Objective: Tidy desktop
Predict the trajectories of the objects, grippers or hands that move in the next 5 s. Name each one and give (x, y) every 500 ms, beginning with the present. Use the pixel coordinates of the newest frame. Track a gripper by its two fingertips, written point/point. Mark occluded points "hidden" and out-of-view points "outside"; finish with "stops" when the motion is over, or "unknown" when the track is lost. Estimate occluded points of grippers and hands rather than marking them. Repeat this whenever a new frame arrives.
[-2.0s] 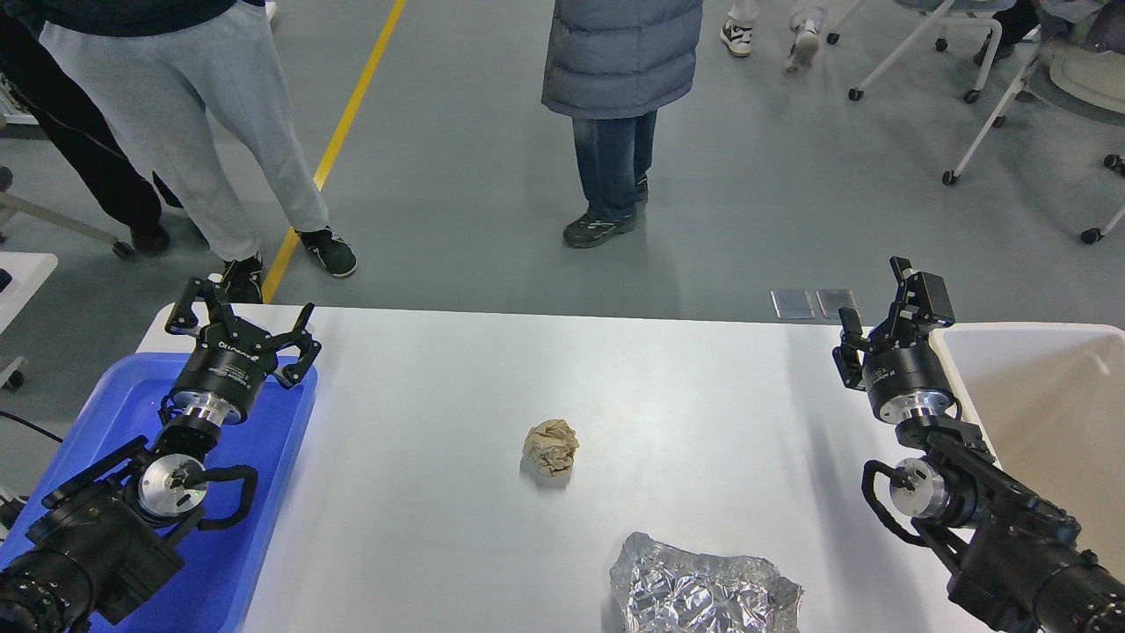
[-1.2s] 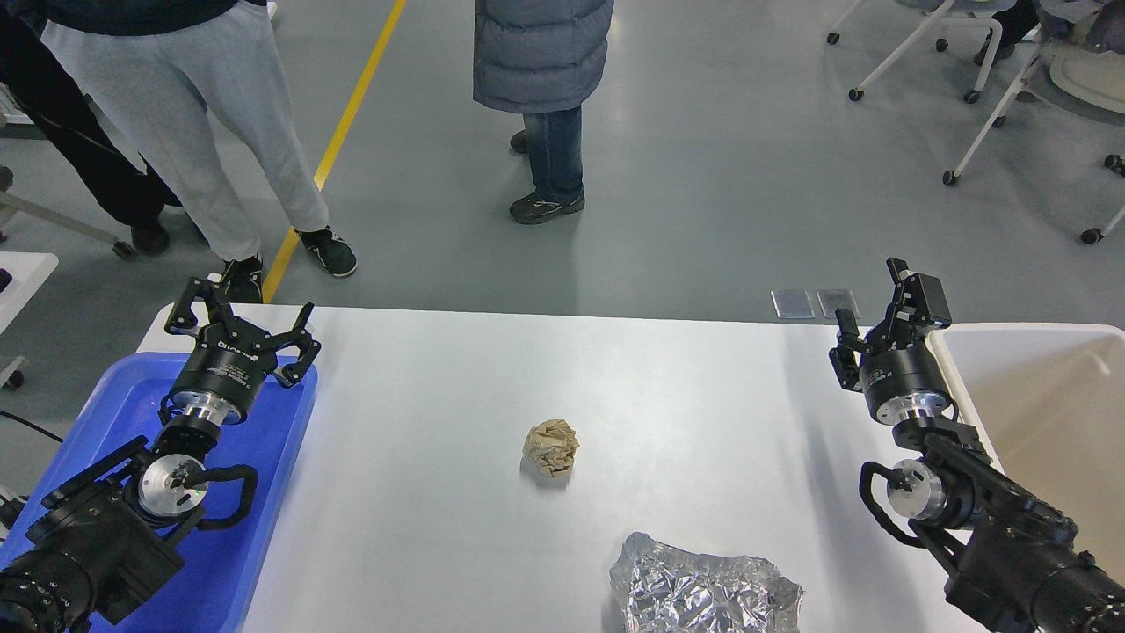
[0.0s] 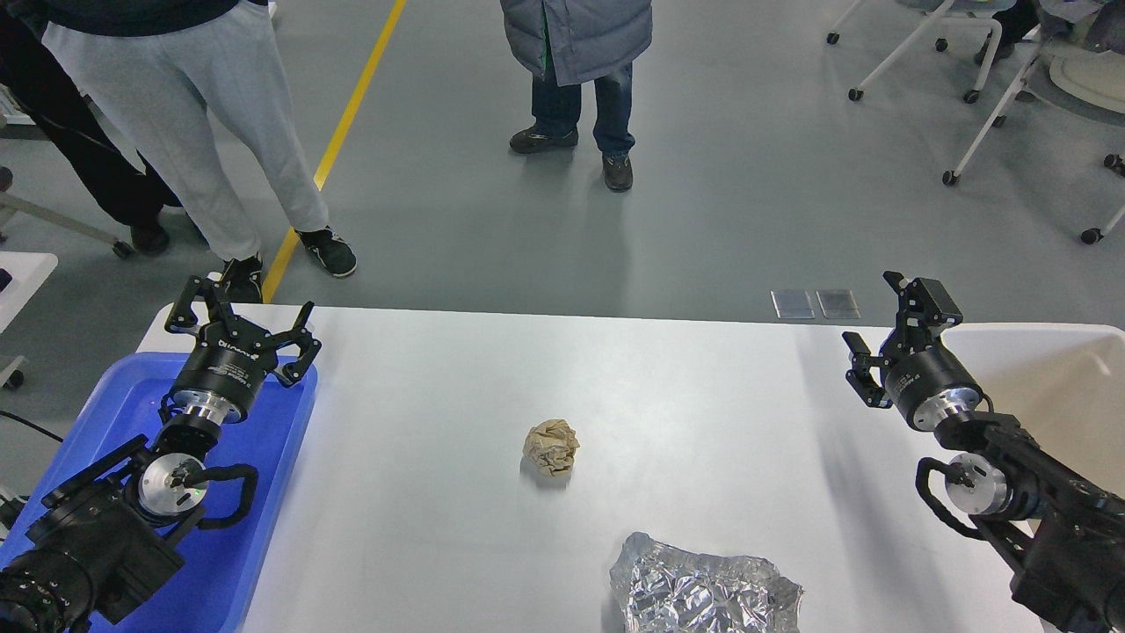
crumpled aluminum foil sheet: (703, 593) (703, 593) (703, 593) (703, 593) (703, 593) (703, 593) (703, 592) (701, 586) (699, 580) (707, 552) (729, 474)
robot's right gripper: (897, 268)/(859, 321) (833, 271)/(829, 327) (787, 339)/(835, 350) (739, 401)/(791, 375) (690, 513)/(723, 457) (694, 602)/(712, 535) (706, 597)/(718, 546) (723, 571)/(723, 571) (723, 566)/(723, 566) (733, 537)/(733, 537) (759, 444)/(759, 444)

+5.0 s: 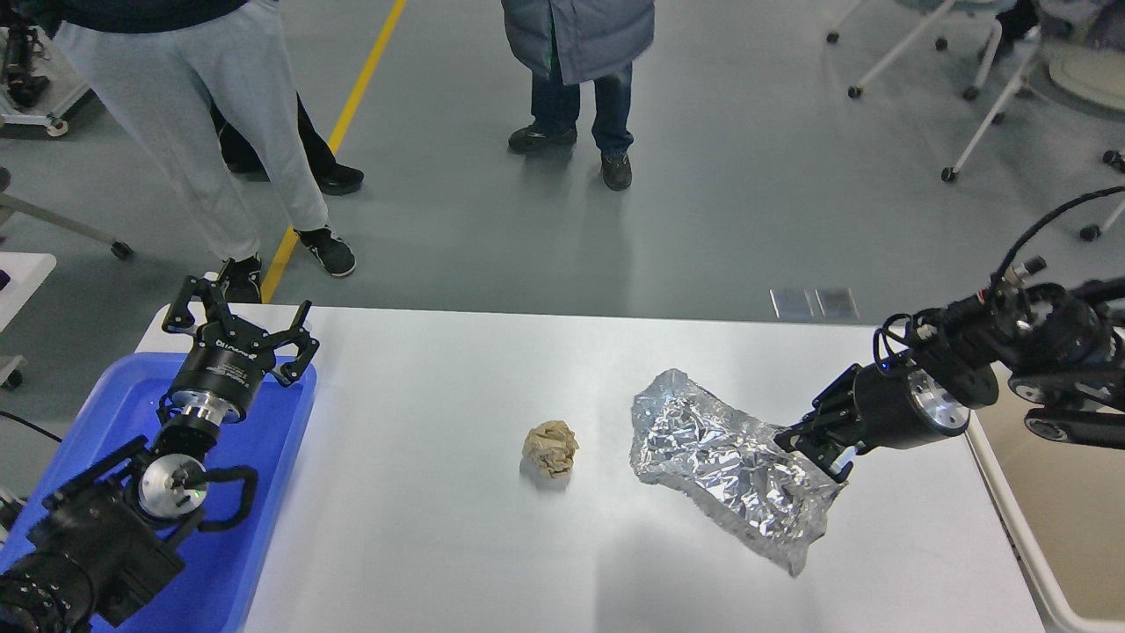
crumpled aluminum foil sheet: (731, 468) (746, 356) (864, 366) (1003, 387) (1111, 408) (1113, 422) (1106, 441) (1101, 449) (1083, 471) hidden hidden
robot's right gripper: (761, 435)/(761, 435) (776, 331)/(776, 331) (911, 312)/(911, 312) (1075, 380)/(1075, 380) outside outside outside outside outside outside outside

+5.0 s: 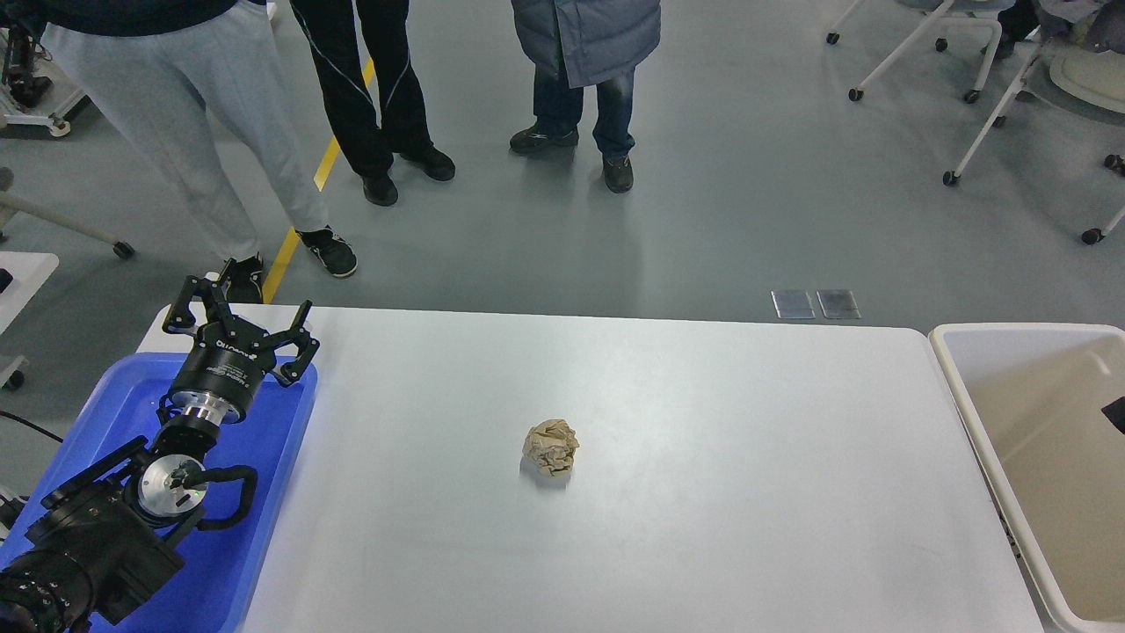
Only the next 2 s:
robot's right gripper: outside outside (1063, 277)/(1044, 339) (968, 226)/(907, 273) (942, 257)/(877, 294)

